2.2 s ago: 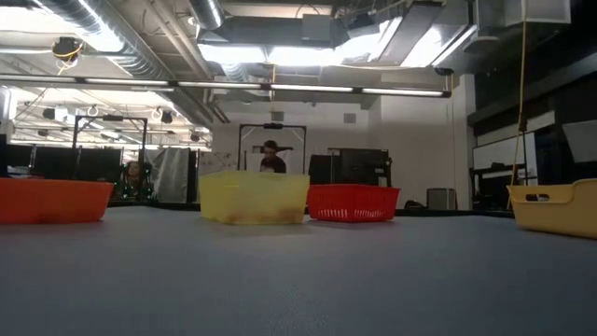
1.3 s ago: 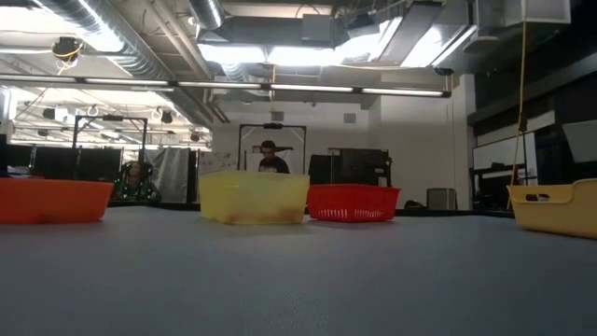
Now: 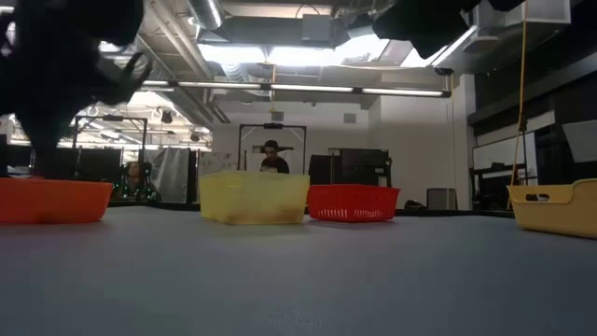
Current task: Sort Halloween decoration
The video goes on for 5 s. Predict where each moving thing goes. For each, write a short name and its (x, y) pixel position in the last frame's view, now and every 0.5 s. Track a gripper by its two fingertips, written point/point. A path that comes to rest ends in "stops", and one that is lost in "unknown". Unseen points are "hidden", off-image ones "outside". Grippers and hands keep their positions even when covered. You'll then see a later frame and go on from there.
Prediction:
small pink decoration: hidden hidden hidden hidden hidden hidden hidden hidden (587, 231) (520, 209) (408, 173)
robot's left gripper: (47, 152)/(45, 153) (29, 165)/(16, 172) (34, 170)/(19, 179) (35, 172)/(20, 180) (39, 176)/(25, 184) (40, 176)/(25, 185) (40, 177)/(26, 185) (40, 177)/(26, 185) (37, 177)/(22, 185) (67, 143)/(53, 149) (153, 39)/(142, 38)
robot's right gripper: outside/(376, 26) outside/(378, 28) outside/(456, 69) outside outside outside outside outside outside (443, 132)/(436, 133) (267, 77)/(269, 77)

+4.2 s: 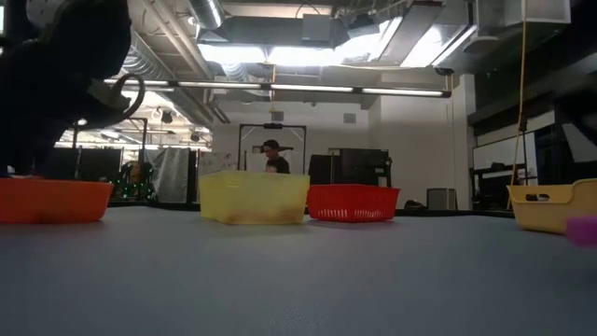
small pink decoration: (587, 231) (475, 194) (363, 158) (252, 122) (248, 119) (246, 116) (245, 113) (244, 111) hidden hidden hidden
robot's left gripper: (34, 166)/(18, 174) (103, 115)/(91, 119) outside outside (143, 11)/(137, 2) (152, 52)/(146, 45) (159, 79)/(153, 72) stops
robot's right gripper: outside (335, 87)/(334, 88) (259, 91)/(262, 91) (261, 118)/(263, 118) (257, 115)/(259, 115) (252, 109)/(254, 109) (251, 108)/(253, 108) (255, 108)/(257, 109) (257, 109)/(266, 109) (262, 91)/(267, 91) (293, 25)/(293, 25)

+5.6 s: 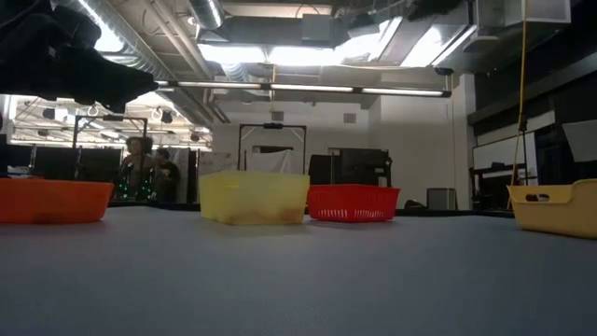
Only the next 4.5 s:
robot's right gripper: (407, 12)/(407, 12) (439, 56)/(439, 56) (466, 57)/(466, 57) (474, 63)/(474, 63) (470, 77)/(470, 77) (468, 99)/(468, 99) stops

